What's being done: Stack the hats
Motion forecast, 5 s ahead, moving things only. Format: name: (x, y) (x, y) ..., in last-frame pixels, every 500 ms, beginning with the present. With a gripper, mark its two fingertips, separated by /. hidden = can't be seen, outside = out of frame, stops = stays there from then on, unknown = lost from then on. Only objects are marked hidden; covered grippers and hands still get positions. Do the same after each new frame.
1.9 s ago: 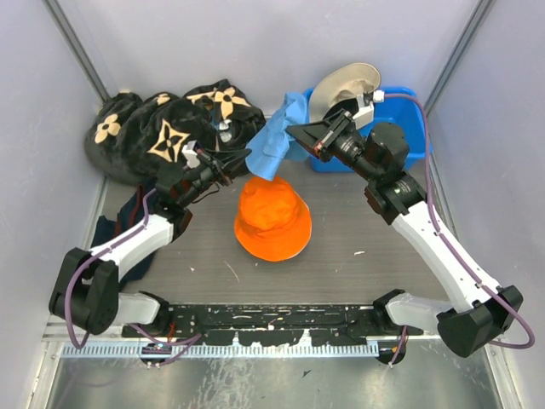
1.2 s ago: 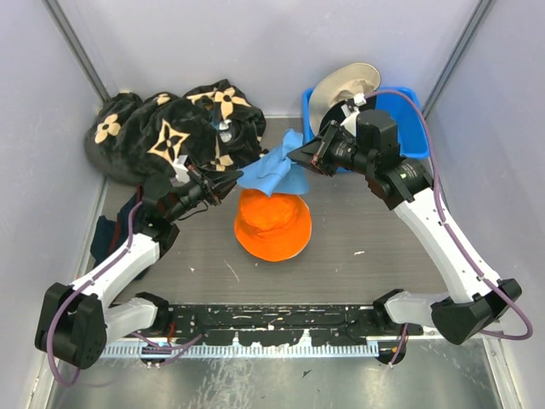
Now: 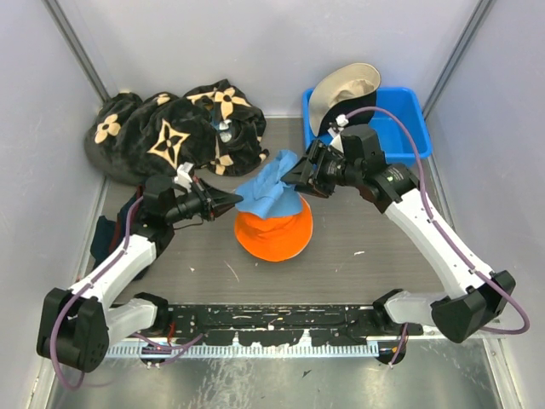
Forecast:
light blue bucket hat: (272, 189) (273, 191) (273, 191) (273, 190) (272, 190) (272, 190) (271, 189) (268, 189) (267, 199) (269, 206) (271, 215)
robot's left gripper: (242, 198)/(242, 198) (244, 198)/(244, 198) (244, 201)/(244, 201) (244, 200)/(244, 200) (245, 200)/(245, 200) (245, 200)/(245, 200) (245, 199)/(245, 199) (238, 187)/(238, 187) (229, 204)/(229, 204) (231, 213)/(231, 213) (232, 214)/(232, 214)
robot's right gripper: (282, 180)/(295, 188) (313, 190)/(323, 204) (316, 203)/(313, 213) (310, 200)/(306, 211) (307, 200)/(303, 212) (304, 196)/(300, 208) (298, 201)/(298, 202) (298, 199)/(298, 199) (309, 196)/(309, 196) (310, 202)/(310, 202) (313, 218)/(313, 218)

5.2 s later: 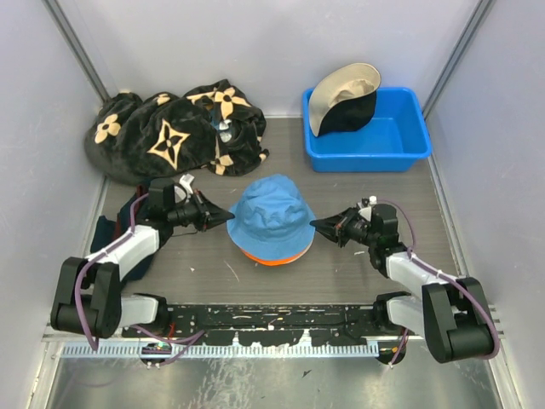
black bucket hat with beige lining: (344, 100) (344, 100) (344, 100) (344, 100) (344, 100) (344, 100) (344, 101) (344, 103) (351, 122) (369, 144) (371, 143)
robot's left gripper: (233, 216)/(233, 216) (236, 222)/(236, 222) (233, 221)/(233, 221) (222, 230)/(230, 220) (204, 191)/(213, 180) (206, 185)/(214, 174) (205, 183)/(214, 172) (202, 176)/(211, 166) (206, 180)/(213, 171) (210, 183)/(216, 174) (210, 193)/(216, 184)
robot's right gripper: (312, 224)/(312, 224) (311, 223)/(311, 223) (314, 224)/(316, 227) (320, 228)/(325, 233) (331, 171)/(340, 179) (334, 117)/(352, 131) (334, 105)/(346, 121) (334, 89)/(340, 99) (351, 139)/(351, 139) (364, 127)/(372, 135) (375, 116)/(390, 129)

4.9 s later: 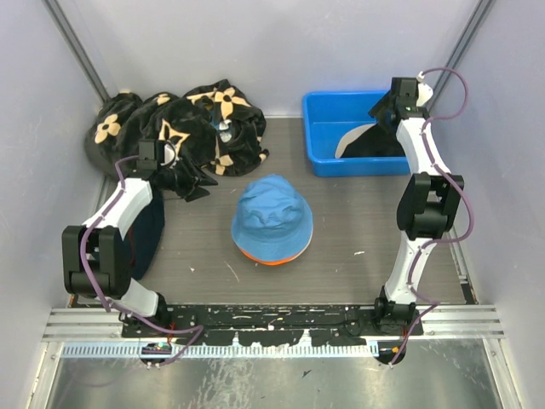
black bucket hat with beige lining: (371, 143) (370, 143) (368, 143) (369, 143) (376, 109) (350, 89) (380, 97) (370, 128) (360, 146) stops
robot's left gripper: (210, 192)/(216, 183) (210, 196)/(216, 187) (210, 196)/(216, 187) (210, 197)/(216, 188) (210, 187)/(216, 178) (211, 175)/(218, 167) (218, 175)/(226, 168) (216, 182)/(224, 175) (217, 189)/(224, 182) (217, 191)/(225, 184) (217, 194)/(224, 187)
robot's right gripper: (374, 116)/(388, 130) (384, 126)/(402, 142) (387, 137)/(404, 154) (378, 155)/(379, 156) (386, 113)/(387, 113) (366, 90)/(367, 90) (393, 111)/(395, 111) (349, 128)/(361, 122) (369, 93)/(396, 94) (357, 130)/(378, 134) (358, 139)/(378, 142)

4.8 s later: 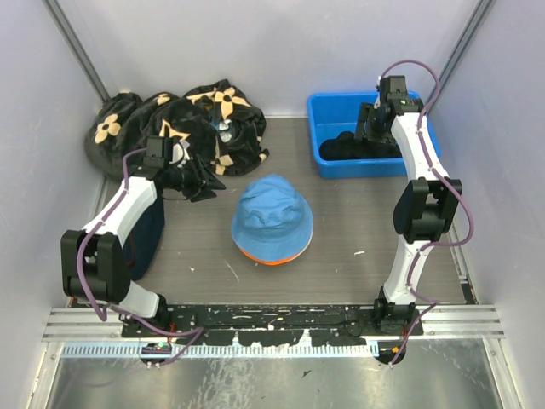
black bucket hat with beige lining: (360, 148) (360, 148) (360, 148) (360, 134) (348, 102) (317, 110) (292, 122) (279, 126) (281, 131) (275, 146) (269, 165)
robot's left gripper: (217, 194)/(225, 187) (217, 194)/(224, 187) (216, 195)/(224, 188) (216, 195)/(224, 188) (215, 191)/(223, 184) (220, 175)/(228, 167) (237, 149)/(241, 138) (249, 149)/(250, 136) (264, 148)/(265, 135) (263, 155)/(259, 141) (257, 190)/(254, 175)
robot's right gripper: (357, 141)/(377, 144) (359, 138)/(379, 141) (362, 142)/(374, 143) (372, 130)/(373, 130) (370, 74)/(370, 74) (330, 87)/(330, 87) (285, 101)/(286, 101) (281, 101)/(281, 101) (280, 100)/(280, 100) (285, 112)/(285, 112) (268, 146)/(268, 146)

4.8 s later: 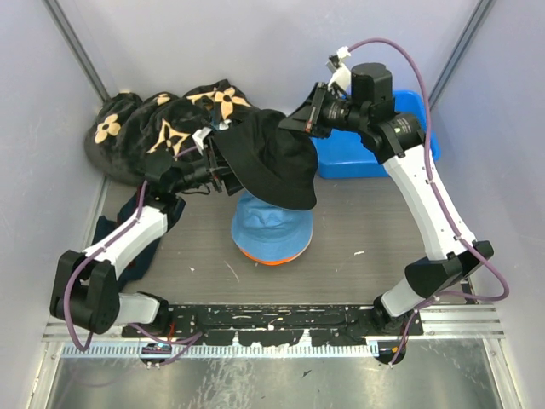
black bucket hat with beige lining: (270, 158) (268, 177) (266, 195) (265, 210) (267, 212) (267, 212) (266, 210) stops
robot's left gripper: (258, 177)/(254, 163) (249, 207)/(247, 193) (228, 232)/(232, 219) (211, 232)/(215, 219) (215, 214)/(213, 201) (212, 203)/(208, 191) (217, 206)/(214, 193) (221, 195)/(221, 195) (227, 190)/(227, 190) stops
robot's right gripper: (280, 126)/(280, 126) (265, 163)/(265, 163) (265, 181)/(266, 181) (258, 190)/(266, 191) (249, 181)/(266, 183) (249, 172)/(266, 173) (249, 163)/(267, 165) (268, 162)/(286, 166) (322, 172)/(334, 182) (317, 198)/(321, 209) (315, 199)/(316, 210)

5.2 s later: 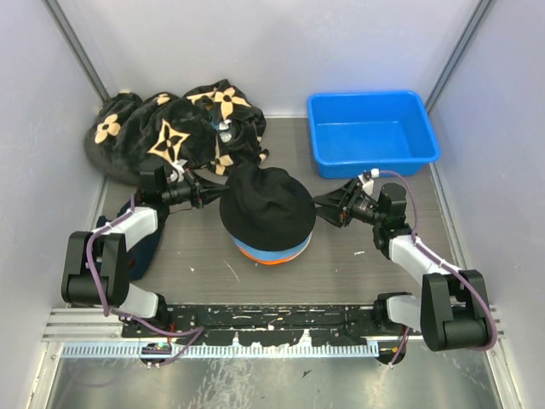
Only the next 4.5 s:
black bucket hat with beige lining: (267, 207) (266, 210) (269, 215) (272, 220) (274, 219) (270, 217) stops
robot's left gripper: (230, 188)/(230, 188) (231, 190)/(231, 190) (233, 210)/(233, 210) (233, 221)/(233, 221) (232, 221)/(232, 221) (227, 223)/(228, 218) (220, 219)/(221, 214) (212, 210)/(214, 205) stops
robot's right gripper: (312, 200)/(313, 210) (306, 211)/(306, 212) (313, 220)/(313, 220) (315, 222)/(315, 223) (316, 223)/(316, 223) (317, 227)/(326, 234) (315, 217)/(322, 224) (294, 247)/(298, 251) (277, 260)/(287, 267) (281, 256)/(289, 264)

